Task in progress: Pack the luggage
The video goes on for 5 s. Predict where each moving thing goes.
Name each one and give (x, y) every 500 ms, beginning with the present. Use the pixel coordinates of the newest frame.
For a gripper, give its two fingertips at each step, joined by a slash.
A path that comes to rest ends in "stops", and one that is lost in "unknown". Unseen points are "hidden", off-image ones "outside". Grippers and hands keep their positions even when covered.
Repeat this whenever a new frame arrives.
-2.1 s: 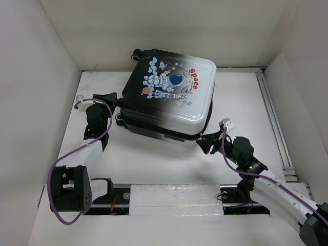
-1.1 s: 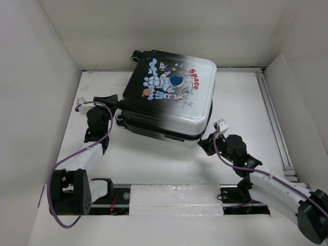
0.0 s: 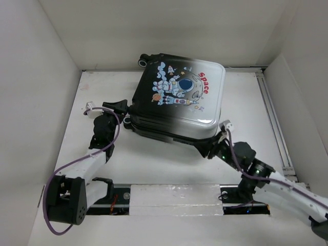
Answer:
black and white astronaut suitcase: (176, 99) (176, 99) (176, 99) (175, 96) (174, 95) (186, 93) stops
robot's left gripper: (121, 108)/(125, 101) (121, 108)/(126, 100) (121, 107)/(126, 100) (121, 106)/(125, 99) (121, 106)/(126, 99) (137, 108)/(142, 101) (135, 105)/(138, 101) (130, 109)/(137, 99) (136, 117)/(140, 108) (142, 117)/(143, 107) (142, 112)/(141, 106)
robot's right gripper: (193, 143)/(196, 141) (202, 147)/(209, 146) (203, 141)/(212, 140) (207, 137)/(210, 136) (205, 134)/(207, 133) (181, 129)/(181, 129) (200, 130)/(200, 130) (197, 132)/(201, 130) (196, 133)/(200, 131) (194, 136)/(197, 134) (194, 137)/(197, 135)

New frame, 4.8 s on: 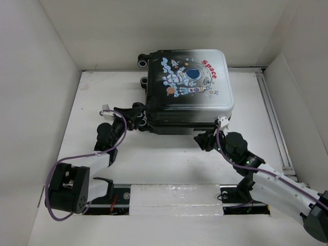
black and white astronaut suitcase: (187, 92) (186, 92) (177, 95) (175, 96) (175, 94) (175, 94) (182, 93) stops
robot's left gripper: (142, 113)/(142, 107) (140, 112)/(140, 106) (123, 107)/(123, 102) (124, 106)/(124, 101) (124, 107)/(124, 101) (124, 107)/(124, 102) (131, 107)/(132, 102) (161, 117)/(162, 116) (133, 100)/(141, 92) (123, 107)/(130, 94) (134, 102)/(136, 93)
robot's right gripper: (194, 137)/(197, 135) (197, 135)/(203, 133) (212, 135)/(216, 135) (204, 136)/(213, 135) (203, 133)/(211, 132) (206, 135)/(207, 135) (192, 139)/(192, 139) (175, 134)/(175, 134) (178, 136)/(178, 136) stops

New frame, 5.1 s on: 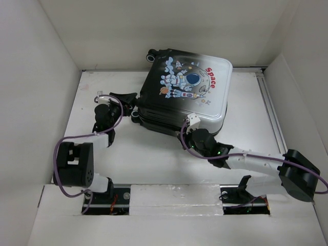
black and white astronaut suitcase: (183, 93) (186, 94) (194, 97) (200, 98) (203, 99) stops
robot's left gripper: (135, 101)/(136, 93) (139, 103)/(140, 96) (156, 121)/(160, 116) (170, 126)/(174, 121) (161, 115)/(172, 110) (134, 103)/(140, 92) (142, 87)/(145, 77) (147, 81)/(148, 73) (149, 76)/(149, 74) (146, 90)/(144, 80) (146, 95)/(144, 82)
robot's right gripper: (177, 136)/(177, 136) (189, 132)/(189, 132) (183, 141)/(183, 141) (169, 143)/(169, 143) (178, 147)/(178, 147) (180, 148)/(180, 148) (179, 149)/(179, 149) (179, 149)/(179, 149) (180, 148)/(180, 148) (183, 147)/(183, 147) (182, 147)/(182, 147)

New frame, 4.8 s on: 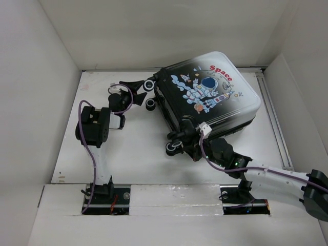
black and white astronaut suitcase: (204, 100) (204, 100) (204, 100) (203, 99) (203, 99) (203, 99) (199, 99) (191, 99) (180, 101) (182, 101) (196, 96)
robot's left gripper: (146, 92)/(144, 81) (142, 94)/(140, 82) (144, 93)/(142, 81) (146, 85)/(143, 73) (149, 80)/(146, 69) (153, 78)/(151, 70) (153, 77)/(152, 70) (138, 90)/(137, 84) (125, 108)/(125, 103) (126, 107)/(126, 101) (160, 115)/(162, 111)
robot's right gripper: (182, 147)/(182, 147) (182, 148)/(182, 148) (181, 148)/(181, 148) (181, 148)/(181, 148) (181, 148)/(181, 148) (181, 148)/(181, 148) (182, 147)/(182, 147) (190, 145)/(190, 145) (189, 141)/(189, 141) (175, 143)/(175, 143) (174, 130)/(174, 130)

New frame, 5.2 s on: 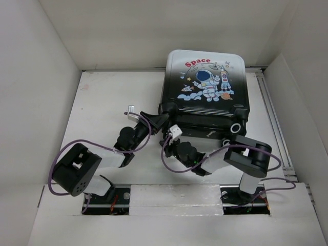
black and white astronaut suitcase: (205, 95) (204, 96) (204, 96) (205, 96) (205, 96) (205, 96) (204, 95) (201, 94) (200, 92) (200, 94) (197, 94)
robot's left gripper: (167, 119)/(169, 115) (165, 121)/(168, 118) (166, 121)/(169, 118) (167, 120)/(170, 117) (168, 120)/(171, 117) (167, 120)/(170, 117) (167, 120)/(170, 117) (167, 120)/(170, 117) (167, 117)/(171, 114) (168, 120)/(171, 117) (158, 117)/(161, 114)
robot's right gripper: (160, 141)/(160, 141) (186, 137)/(190, 136) (209, 138)/(219, 140) (206, 133)/(213, 132) (210, 133)/(210, 133) (206, 132)/(214, 132) (209, 130)/(214, 130) (209, 128)/(209, 128) (173, 143)/(173, 143) (182, 138)/(184, 138) (200, 135)/(209, 134)

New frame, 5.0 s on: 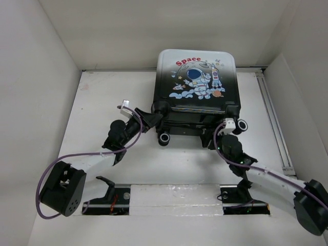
black and white astronaut suitcase: (197, 94) (197, 94) (196, 93) (195, 93) (194, 97) (200, 97) (206, 96) (204, 97) (201, 98) (200, 97) (201, 99)
robot's left gripper: (158, 117)/(161, 114) (158, 117)/(161, 114) (158, 114)/(161, 110) (157, 114)/(161, 111) (154, 120)/(158, 117) (153, 120)/(157, 117) (175, 123)/(179, 121) (167, 124)/(172, 122) (161, 121)/(166, 119) stops
robot's right gripper: (200, 135)/(209, 134) (199, 133)/(201, 132) (194, 132)/(194, 132) (198, 133)/(199, 133) (209, 136)/(210, 136) (206, 138)/(207, 138) (162, 140)/(162, 140) (186, 139)/(187, 139) (205, 138)/(215, 138) (203, 134)/(204, 134) (213, 137)/(214, 137)

